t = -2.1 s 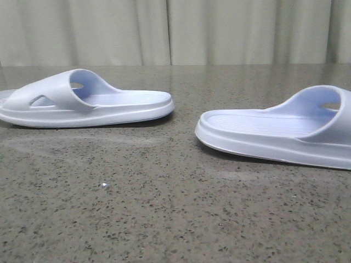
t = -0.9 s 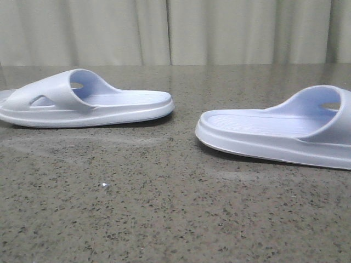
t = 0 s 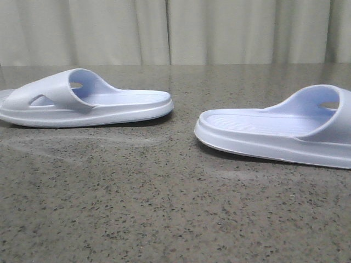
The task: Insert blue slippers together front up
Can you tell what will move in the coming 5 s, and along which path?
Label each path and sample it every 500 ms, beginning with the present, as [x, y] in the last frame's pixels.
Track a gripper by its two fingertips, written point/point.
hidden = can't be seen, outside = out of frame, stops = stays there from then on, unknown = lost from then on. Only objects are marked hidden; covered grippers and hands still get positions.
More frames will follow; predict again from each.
pale blue slipper: [288, 130] [288, 130] [288, 130] [288, 130] [287, 130] [284, 130] [277, 131] [275, 131] [276, 129] stops
robot's left gripper: outside outside outside outside outside outside outside outside outside [8, 111]/[18, 100] [17, 113]/[21, 108]

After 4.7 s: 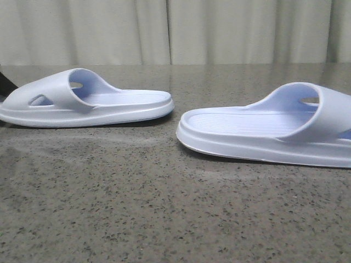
pale blue slipper: [83, 102] [85, 101] [84, 95] [86, 82] [87, 68] [88, 60] [83, 70] [82, 68] [90, 71] [97, 77] [103, 86]
pale blue slipper: [276, 128] [276, 126] [285, 77] [255, 65] [226, 52] [193, 45] [156, 53] [143, 55] [153, 63] [163, 68] [163, 69]
robot's left gripper: [10, 114]/[20, 103] [20, 108]/[22, 106] [17, 89]/[18, 87] [27, 64]/[28, 62] [28, 55]/[29, 53] [29, 53]/[29, 51] [26, 53]/[27, 51] [29, 56]/[30, 54] [33, 51]/[34, 48] [56, 64]/[57, 62] [39, 93]/[53, 79]
robot's right gripper: outside outside outside outside [314, 34]/[317, 37] [274, 36]/[276, 39] [222, 46]/[224, 48] [204, 49]/[206, 52] [237, 34]/[242, 46] outside/[276, 10] outside/[279, 12]

